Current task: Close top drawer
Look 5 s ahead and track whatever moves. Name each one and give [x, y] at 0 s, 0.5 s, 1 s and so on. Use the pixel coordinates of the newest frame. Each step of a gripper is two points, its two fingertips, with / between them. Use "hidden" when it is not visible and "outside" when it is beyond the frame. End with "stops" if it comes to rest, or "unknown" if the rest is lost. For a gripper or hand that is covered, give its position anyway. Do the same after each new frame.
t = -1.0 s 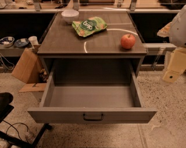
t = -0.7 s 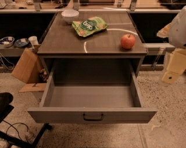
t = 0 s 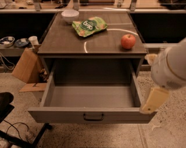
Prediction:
gray top drawer: [92, 91] [92, 91] [92, 91] [92, 91] [92, 91] [92, 91] [92, 90] [92, 86] [92, 82] [92, 77] [92, 71]
robot gripper with tan fingers: [146, 57]/[142, 112] [139, 82]/[135, 125] [133, 111]/[129, 132] [136, 129]/[134, 140] [133, 133]/[132, 142] [128, 123]/[128, 131] [124, 116]/[124, 123] [120, 112]/[120, 118] [118, 108]/[118, 114] [119, 98]/[119, 104] [119, 87]/[119, 93]

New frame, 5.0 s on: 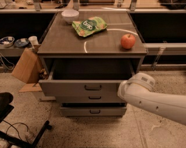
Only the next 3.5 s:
gray top drawer: [92, 71] [92, 67] [92, 64] [92, 64] [92, 64] stops
robot gripper with tan fingers: [119, 87]/[119, 93] [119, 79]/[118, 86] [119, 74]/[118, 81] [119, 73]/[117, 84] [119, 72]/[116, 87] [120, 70]/[116, 90] [119, 72]/[116, 86] [126, 77]/[125, 86]

